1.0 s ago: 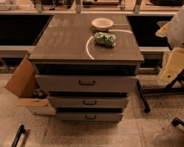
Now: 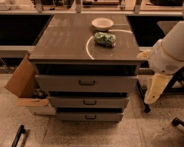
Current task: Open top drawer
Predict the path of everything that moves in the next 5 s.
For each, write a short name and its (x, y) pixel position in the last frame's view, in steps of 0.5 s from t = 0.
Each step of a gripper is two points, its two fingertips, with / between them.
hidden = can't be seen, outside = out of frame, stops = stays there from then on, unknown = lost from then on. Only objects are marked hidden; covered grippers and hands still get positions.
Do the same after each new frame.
gray top drawer: (87, 79) (87, 79) (87, 79) (87, 79) (87, 79) (87, 79) (87, 79) (87, 79) (87, 79) (86, 85) (85, 93)
yellow-fingered robot gripper: (137, 57)/(147, 103) (131, 66)/(142, 109) (126, 69)/(136, 109) (122, 70)/(128, 107) (118, 72)/(122, 106) (116, 73)/(119, 105) (115, 75)/(117, 103) (113, 78)/(115, 101) (112, 81)/(113, 99) (113, 88)/(114, 102) (115, 101)/(117, 112)

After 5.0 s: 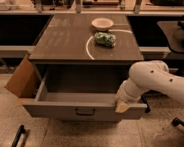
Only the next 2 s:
yellow-fingered robot gripper: (115, 101)/(117, 112) (116, 106)/(117, 117) stops

